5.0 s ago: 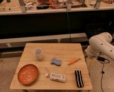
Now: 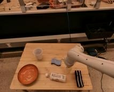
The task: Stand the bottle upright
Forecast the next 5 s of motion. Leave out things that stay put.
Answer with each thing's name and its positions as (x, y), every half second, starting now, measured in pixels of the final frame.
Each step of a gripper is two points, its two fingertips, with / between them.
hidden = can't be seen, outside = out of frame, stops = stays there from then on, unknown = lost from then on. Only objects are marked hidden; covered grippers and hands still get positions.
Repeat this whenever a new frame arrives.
clear plastic bottle with white label: (56, 78) (56, 77) (55, 77) (55, 77) (54, 77) (54, 77) (53, 77) (53, 77) (52, 77) (51, 77) (51, 77)
robot's right gripper: (67, 73)/(61, 61) (67, 74)/(60, 63) (66, 76)/(59, 64) (65, 77)/(58, 66) (65, 78)/(57, 67) (64, 80)/(56, 69) (63, 81)/(55, 71) (62, 81)/(54, 71) (61, 81)/(53, 71) (60, 81)/(52, 71) (60, 80)/(51, 71)

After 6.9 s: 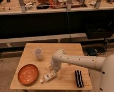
clear plastic bottle with white label: (50, 76) (50, 76) (50, 76) (50, 76) (50, 76) (50, 76) (50, 76) (50, 76) (50, 76) (50, 76) (55, 73)
robot's right gripper: (58, 78)/(49, 69) (56, 78)/(48, 70) (54, 79)/(46, 71) (54, 80)/(45, 72) (54, 80)/(45, 71) (52, 80)/(44, 72) (52, 81)/(44, 72) (53, 82)/(45, 72) (51, 79)/(47, 74) (49, 77)/(49, 76) (54, 75)/(54, 74)

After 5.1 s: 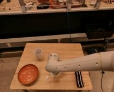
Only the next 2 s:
clear plastic bottle with white label: (56, 72) (65, 67) (67, 67) (68, 67) (69, 67)
robot's right gripper: (55, 74)/(55, 73) (66, 69)/(65, 69) (72, 67)/(71, 66) (71, 65)/(70, 65) (66, 68)/(65, 67)

